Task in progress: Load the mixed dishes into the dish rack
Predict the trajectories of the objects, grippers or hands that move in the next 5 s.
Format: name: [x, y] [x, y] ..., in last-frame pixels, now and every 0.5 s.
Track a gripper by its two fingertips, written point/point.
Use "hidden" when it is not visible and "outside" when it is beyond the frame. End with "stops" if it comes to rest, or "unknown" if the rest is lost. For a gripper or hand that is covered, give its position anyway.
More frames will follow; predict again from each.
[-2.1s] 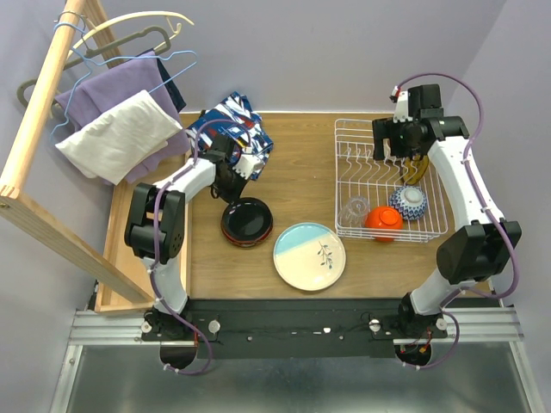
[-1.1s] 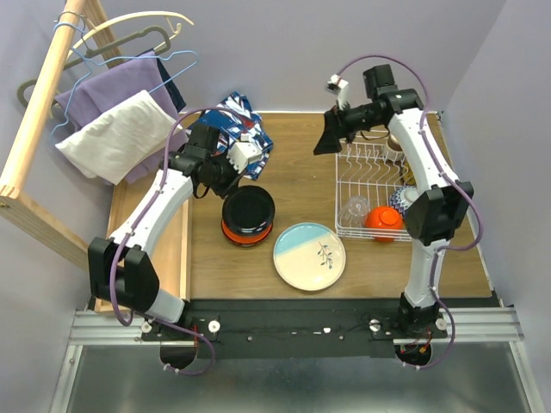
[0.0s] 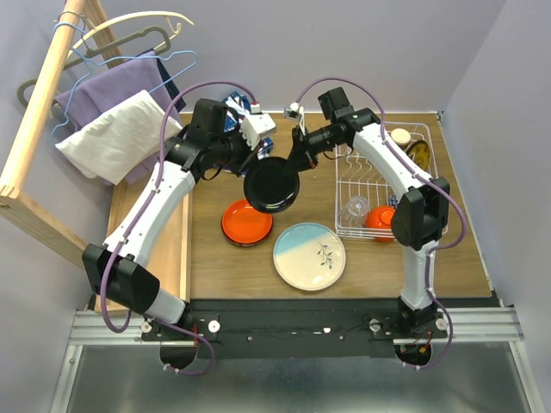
small black plate: [271, 184] [292, 163] [376, 139] [394, 138] [407, 143] [415, 150] [413, 160] [408, 166] stops
cream and brown cup: [398, 144] hidden hidden [393, 146] [393, 146] [393, 146] [393, 146] [391, 145] [385, 145] [385, 145] hidden
robot's left gripper: [260, 162]/[260, 162] [242, 127]/[256, 139] [242, 132]/[257, 143] [243, 134]/[258, 145] [244, 138]/[258, 148] [245, 141]/[259, 151] [245, 146]/[260, 157] [244, 156]/[259, 167] [233, 192]/[248, 207] [225, 205]/[240, 218] [242, 198]/[242, 198]
robot's right gripper: [283, 172]/[283, 172] [308, 154]/[308, 154] [391, 133]/[391, 133] [427, 144]/[427, 144] [434, 148]/[434, 148] [432, 146]/[432, 146] [423, 154]/[423, 154] [411, 161]/[427, 158] [399, 145]/[431, 143] [372, 157]/[401, 154] [362, 164]/[388, 161]

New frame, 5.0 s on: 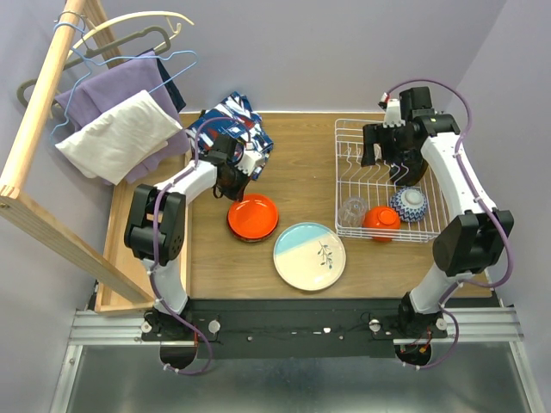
small orange plate: [253, 216] [257, 201] [268, 192] [277, 184] [283, 174] [351, 128] [408, 140] [406, 153] [400, 162] stops
cream and brown cup: hidden hidden hidden hidden hidden [385, 145] [385, 145] [384, 145] [379, 145] [375, 144] [374, 144]
robot's left gripper: [242, 199]/[242, 199] [245, 181]/[245, 181] [256, 170]/[256, 170] [264, 162]/[264, 162] [246, 136]/[263, 148] [242, 129]/[261, 141] [246, 133]/[264, 144] [246, 138]/[264, 148] [245, 147]/[263, 159] [234, 187]/[250, 199] [225, 199]/[237, 205]
robot's right gripper: [363, 164]/[389, 161] [342, 156]/[357, 152] [290, 174]/[293, 160] [288, 170]/[289, 166] [299, 160]/[299, 160] [370, 123]/[370, 123] [427, 135]/[427, 135] [425, 144]/[425, 144] [410, 152]/[421, 149] [392, 152]/[423, 145] [373, 159]/[402, 150]

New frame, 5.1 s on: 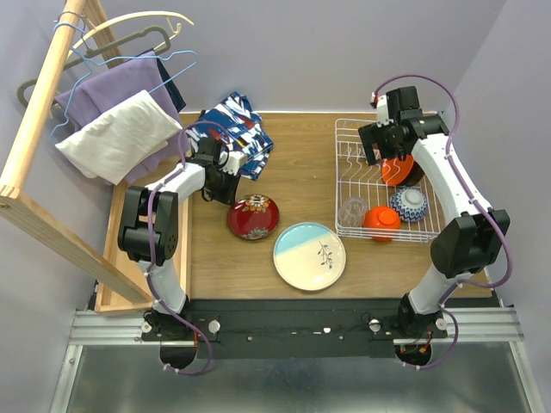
dark red floral plate: [253, 217] [254, 219] [259, 216] [262, 197] [276, 184] [277, 180] [301, 158] [346, 147] [389, 147] [403, 156] [399, 159]
robot's left gripper: [229, 202]/[234, 204] [236, 207]/[238, 207] [244, 198]/[244, 198] [247, 177]/[247, 177] [262, 162]/[262, 162] [261, 159]/[261, 159] [232, 124]/[253, 135] [232, 130]/[253, 139] [240, 134]/[261, 143] [241, 140]/[262, 149] [244, 146]/[265, 155]
robot's right gripper: [371, 161]/[400, 151] [368, 163]/[396, 154] [354, 160]/[372, 152] [311, 157]/[316, 146] [290, 170]/[292, 158] [287, 164]/[287, 164] [310, 145]/[310, 145] [373, 121]/[373, 121] [405, 137]/[405, 137] [417, 146]/[417, 146] [407, 153]/[407, 153]

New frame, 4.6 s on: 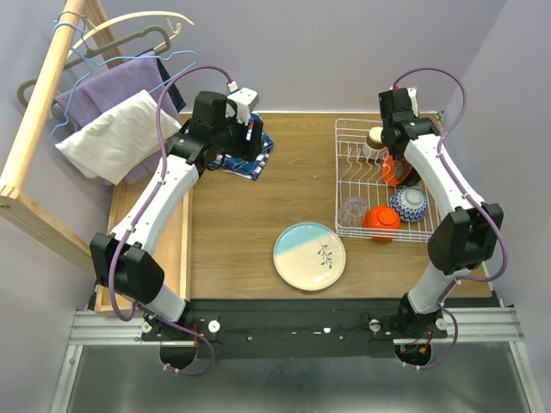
blue and cream plate: [310, 256] [310, 256] [310, 256] [310, 256] [310, 256] [304, 254] [296, 250] [291, 247] [289, 241] [309, 208] [334, 167]
robot's left gripper: [241, 140]/[262, 149] [245, 151]/[266, 160] [254, 187]/[272, 193] [268, 215]/[284, 222] [282, 231]/[294, 240] [287, 230]/[287, 230] [275, 219]/[275, 219] [277, 215]/[277, 215] [279, 208]/[279, 208] [276, 199]/[276, 199] [238, 111]/[267, 130]
robot's right gripper: [415, 147]/[415, 147] [405, 154]/[405, 154] [389, 157]/[414, 152] [374, 165]/[404, 157] [353, 208]/[377, 199] [352, 213]/[375, 203] [334, 211]/[345, 194] [313, 214]/[315, 197] [302, 223]/[302, 209] [300, 211]/[300, 211] [309, 179]/[309, 179]

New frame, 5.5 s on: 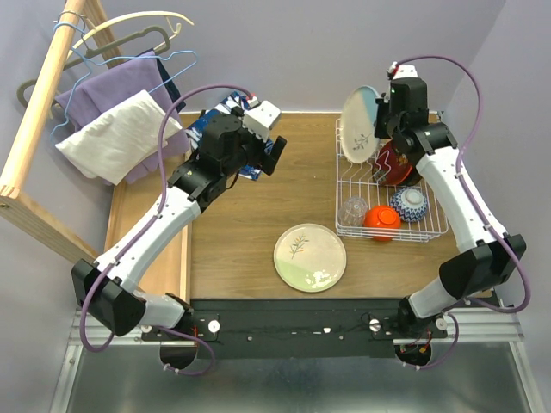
blue and cream plate: [362, 125] [390, 125] [397, 132] [391, 146] [387, 153] [389, 155] stops
green and cream plate: [310, 258] [310, 258] [310, 258] [310, 258] [310, 258] [310, 258] [310, 258] [310, 258] [306, 259] [294, 256] [288, 246]
robot's left gripper: [255, 131]/[281, 150] [264, 138]/[289, 158] [265, 139]/[290, 159] [265, 141]/[290, 161] [270, 172]/[291, 191] [273, 198]/[291, 216] [272, 211]/[289, 227] [278, 226]/[289, 237] [289, 233]/[290, 234] [278, 225]/[278, 225] [277, 209]/[277, 209]
robot's right gripper: [381, 123]/[381, 123] [407, 125]/[408, 125] [413, 131]/[414, 131] [407, 140]/[407, 140] [398, 150]/[399, 150] [400, 139]/[418, 141] [365, 166]/[391, 159] [352, 202]/[370, 191] [350, 206]/[367, 193] [335, 211]/[343, 194] [306, 219]/[310, 204]

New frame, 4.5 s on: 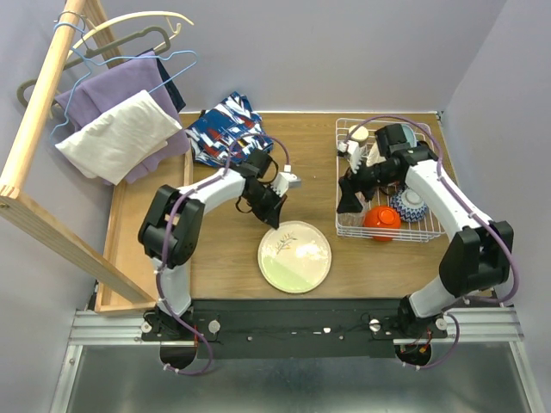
green and cream plate: [294, 257] [289, 247] [283, 236] [293, 194] [346, 133] [379, 119] [385, 134] [381, 149] [379, 155] stops
robot's left gripper: [279, 227]/[279, 227] [277, 209]/[277, 209] [276, 201]/[276, 201] [244, 129]/[270, 147] [247, 134]/[273, 151] [252, 137]/[278, 154] [253, 140]/[278, 157] [253, 141]/[278, 157] [253, 143]/[278, 159] [253, 146]/[278, 162] [246, 166]/[270, 180]
robot's right gripper: [337, 210]/[345, 193] [308, 219]/[311, 204] [297, 214]/[297, 214] [307, 192]/[307, 192] [368, 114]/[369, 114] [409, 123]/[409, 123] [406, 135]/[406, 135] [394, 149]/[394, 149] [387, 150]/[393, 151] [390, 128]/[424, 132] [460, 181]/[490, 197]

